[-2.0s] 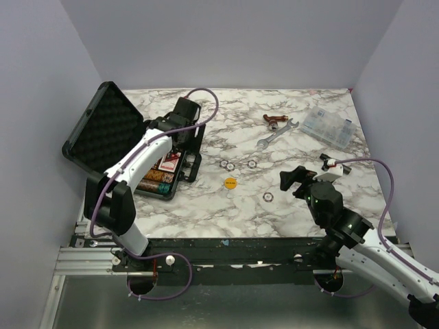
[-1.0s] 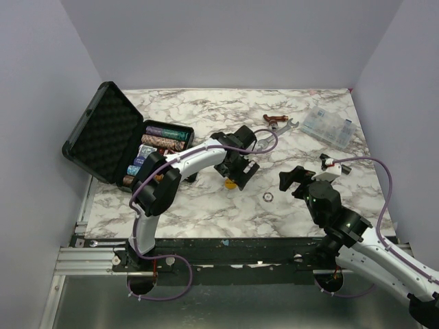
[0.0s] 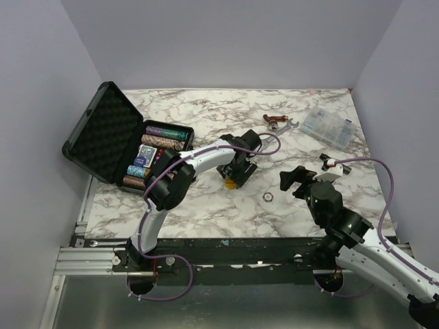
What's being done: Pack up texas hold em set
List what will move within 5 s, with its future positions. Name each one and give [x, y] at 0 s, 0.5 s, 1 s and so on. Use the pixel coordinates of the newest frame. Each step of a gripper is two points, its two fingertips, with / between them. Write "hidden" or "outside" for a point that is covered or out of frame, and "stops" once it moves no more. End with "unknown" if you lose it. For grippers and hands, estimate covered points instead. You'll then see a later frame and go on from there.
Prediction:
yellow round blind button: [230, 183] [230, 184] [227, 182] [209, 161] [176, 156] [141, 154] [137, 155] [139, 158] stops
robot's left gripper: [225, 178]/[238, 188] [227, 181]/[235, 187] [226, 179]/[233, 186] [210, 159]/[218, 164] [156, 145]/[166, 146] [136, 153]/[147, 152] [133, 154]/[143, 154] [133, 158]/[144, 158] [133, 159]/[143, 158] [131, 158]/[145, 157] [157, 143]/[173, 142]

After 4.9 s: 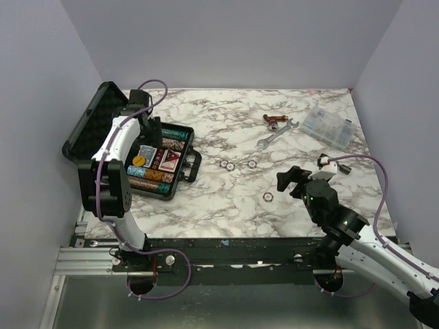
robot's left gripper: [142, 148]/[158, 146] [200, 147]/[214, 150] [223, 162]/[237, 169] [225, 159]/[238, 165] [225, 161]/[237, 168] [215, 148]/[229, 153] [198, 135]/[214, 136] [191, 123]/[206, 122] stops
robot's right gripper: [279, 173]/[301, 178] [273, 174]/[296, 179] [276, 171]/[299, 176] [280, 170]/[301, 175] [275, 174]/[298, 178] [256, 189]/[278, 190] [230, 174]/[248, 174] [221, 172]/[237, 165] [223, 169]/[233, 163] stops

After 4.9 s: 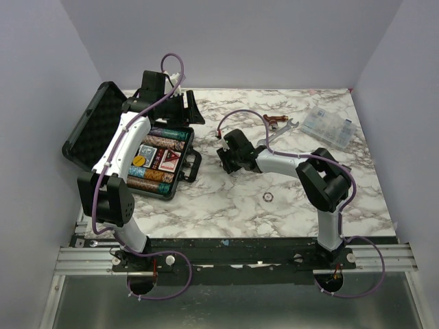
robot's right gripper: [224, 168]/[231, 164] [225, 168]/[232, 164] [220, 160]/[227, 156] [221, 163]/[227, 159] [220, 163]/[227, 159] [219, 162]/[234, 155] [247, 158]/[266, 155] [247, 161]/[261, 158] [247, 164]/[259, 161] [245, 165]/[256, 162] [246, 165]/[255, 163]

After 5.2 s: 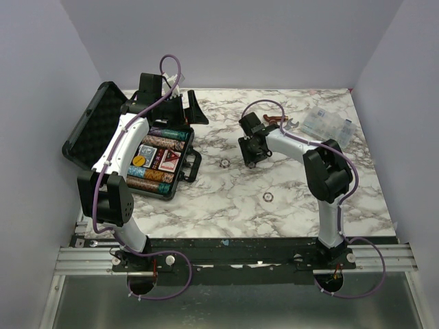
white and black poker chip: [252, 164] [251, 164] [249, 164] [249, 164] [249, 164] [249, 164] [248, 163] [247, 163] [242, 160] [228, 159] [225, 162]
robot's right gripper: [246, 165]/[254, 163] [246, 164]/[254, 162] [243, 161]/[250, 159] [239, 163]/[255, 158] [239, 165]/[253, 159] [242, 167]/[254, 162] [244, 167]/[251, 164] [243, 165]/[250, 162] [238, 161]/[245, 159] [225, 160]/[232, 158] [222, 163]/[229, 160]

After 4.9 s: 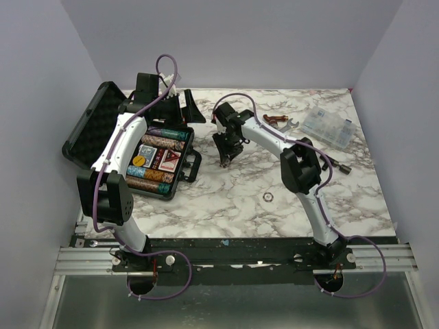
white and black poker chip: [268, 197] [268, 197] [268, 197] [268, 197] [268, 197] [268, 197] [267, 197] [266, 197] [251, 181] [237, 164] [227, 158]
robot's right gripper: [222, 163]/[229, 160] [219, 163]/[228, 159] [226, 168]/[239, 163] [251, 193]/[267, 187] [258, 201]/[274, 195] [261, 200]/[275, 196] [261, 200]/[274, 196] [262, 199]/[272, 196] [260, 195]/[268, 193] [236, 165]/[243, 164] [222, 158]/[230, 157]

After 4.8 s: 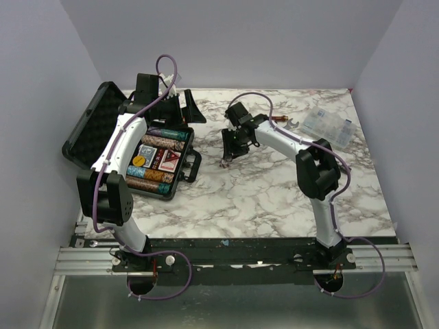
robot's left gripper: [188, 124]/[205, 120] [188, 124]/[205, 120] [188, 124]/[205, 120] [188, 124]/[205, 120] [188, 124]/[205, 120] [193, 128]/[210, 125] [211, 146]/[230, 154] [191, 132]/[212, 136] [187, 134]/[207, 134] [192, 132]/[211, 132] [193, 131]/[211, 130]
robot's right gripper: [225, 159]/[232, 158] [221, 159]/[229, 158] [220, 161]/[228, 160] [220, 162]/[229, 160] [223, 163]/[238, 160] [257, 180]/[276, 178] [260, 184]/[279, 184] [236, 169]/[257, 168] [218, 163]/[239, 161] [214, 165]/[233, 163] [217, 166]/[232, 164]

